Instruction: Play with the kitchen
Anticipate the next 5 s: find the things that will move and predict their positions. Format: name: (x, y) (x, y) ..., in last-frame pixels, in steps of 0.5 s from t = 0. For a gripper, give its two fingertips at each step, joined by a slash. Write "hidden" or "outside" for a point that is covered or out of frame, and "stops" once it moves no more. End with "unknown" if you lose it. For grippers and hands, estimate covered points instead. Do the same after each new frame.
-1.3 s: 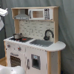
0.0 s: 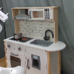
gripper: (3, 7)/(8, 11) (5, 8)/(9, 12) (7, 8)/(12, 14) (11, 9)/(15, 15) (16, 9)/(19, 16) (19, 11)/(21, 14) (21, 13)/(21, 13) (22, 13)/(22, 13) (27, 13)/(27, 13) (28, 13)/(28, 13) (31, 13)/(31, 13)

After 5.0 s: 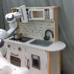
white toy microwave door: (40, 14) (40, 14) (40, 15) (40, 15) (40, 15) (40, 15) (40, 15) (40, 15) (41, 15) stops
gripper: (31, 13)/(31, 13) (32, 13)/(32, 13) (31, 14)/(31, 14) (31, 14)/(31, 14) (32, 15)/(32, 15) (32, 15)/(32, 15) (32, 15)/(32, 15) (32, 15)/(32, 15) (33, 16)/(33, 16) (33, 16)/(33, 16) (31, 15)/(31, 15)

